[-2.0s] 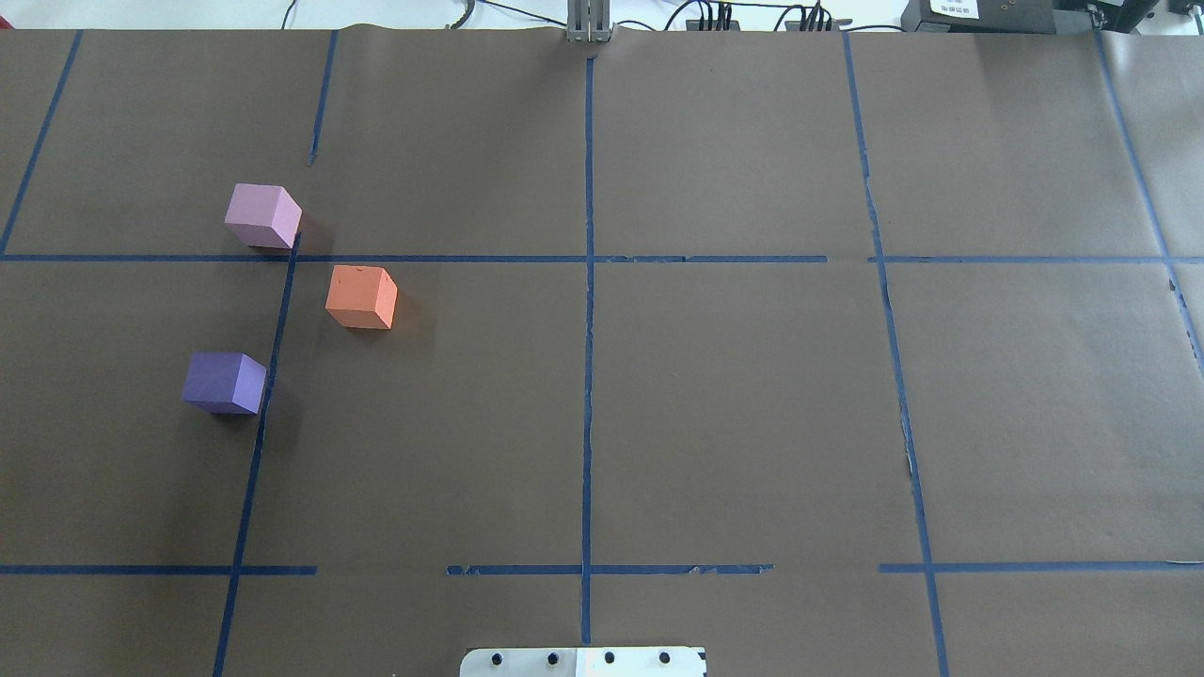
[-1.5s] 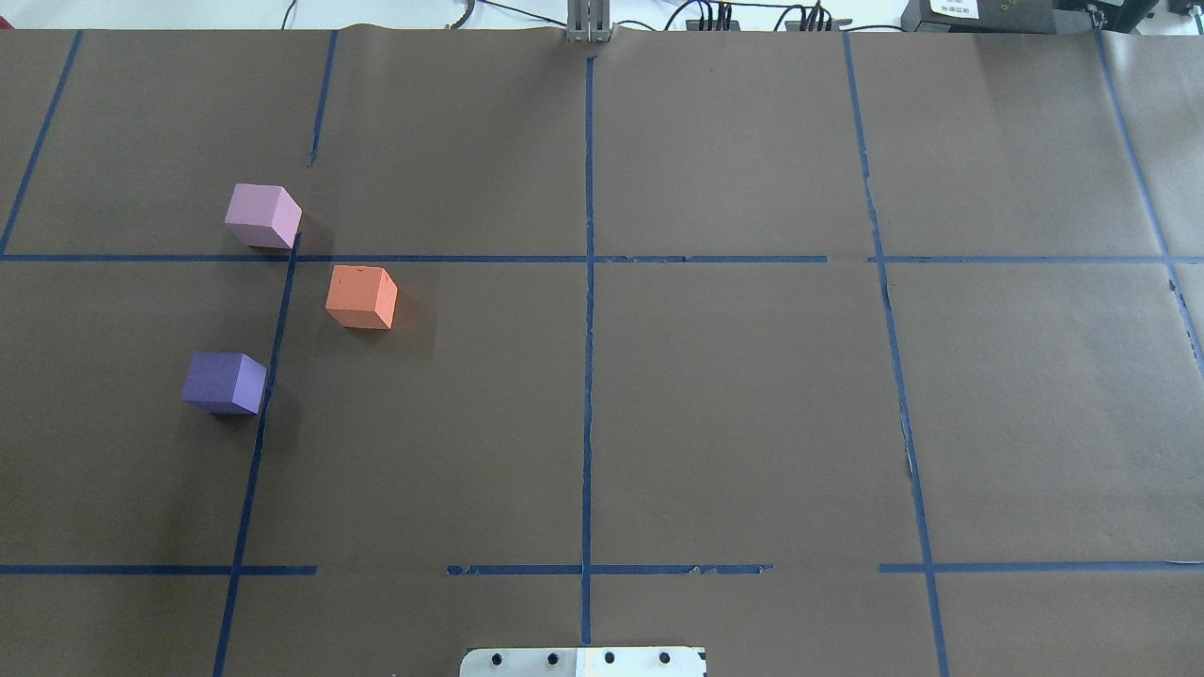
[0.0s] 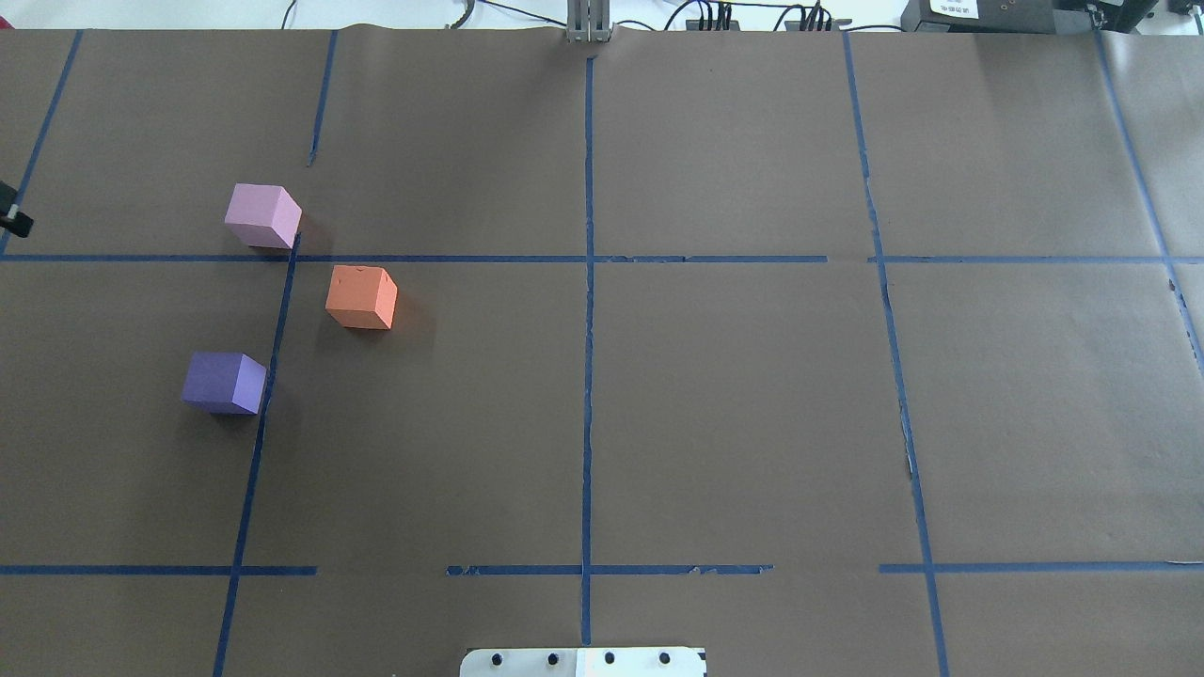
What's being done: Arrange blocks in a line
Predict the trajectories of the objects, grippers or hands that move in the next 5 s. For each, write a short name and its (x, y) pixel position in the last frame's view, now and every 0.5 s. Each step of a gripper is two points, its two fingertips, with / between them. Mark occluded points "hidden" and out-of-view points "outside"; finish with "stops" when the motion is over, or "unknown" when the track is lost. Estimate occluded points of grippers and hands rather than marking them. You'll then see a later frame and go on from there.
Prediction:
robot's left gripper: outside/(20, 228) (132, 228)/(203, 229) (264, 260)/(331, 259) (303, 274)/(370, 270) (319, 292)/(385, 289) (324, 306)/(390, 305) (323, 306)/(388, 305) (328, 307)/(387, 305) (330, 306)/(387, 305) (333, 303)/(387, 302) (340, 291)/(382, 290)

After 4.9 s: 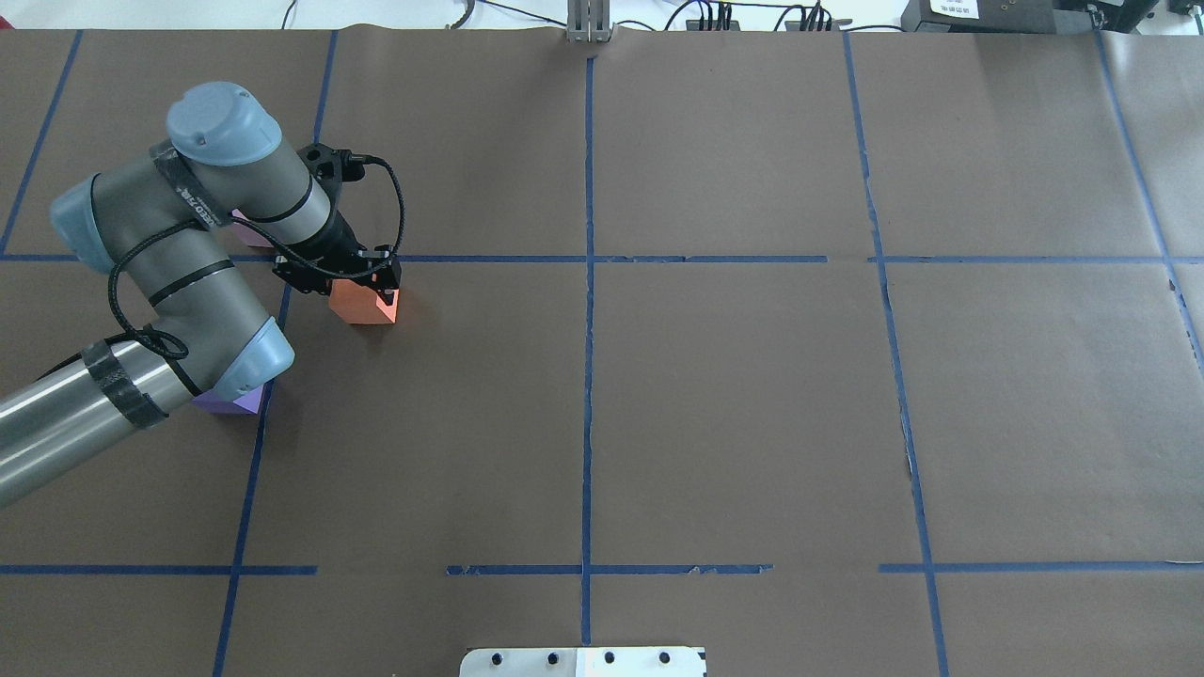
orange block: (365, 292) (318, 241) (223, 231) (200, 248) (222, 273) (228, 283) (231, 287) (234, 290) stops
robot's left gripper: (342, 298)/(385, 297) (298, 240)/(340, 238) (203, 230)/(246, 232) (178, 251)/(221, 255) (201, 273)/(242, 277) (207, 285)/(248, 289) (208, 289)/(249, 293) (211, 292)/(254, 296) (217, 294)/(260, 299) (211, 295)/(267, 302) (204, 292)/(269, 300)

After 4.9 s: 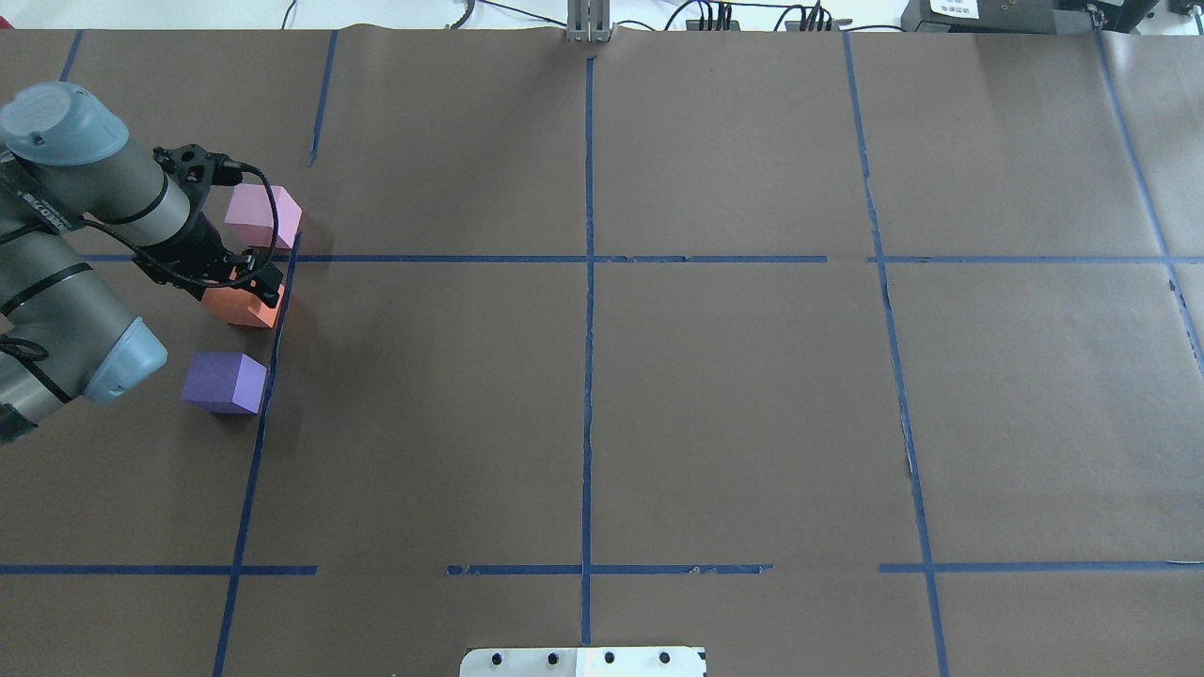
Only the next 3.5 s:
robot's left gripper: (205, 293)/(269, 301) (194, 268)/(260, 274) (83, 189)/(162, 188) outside outside outside outside outside

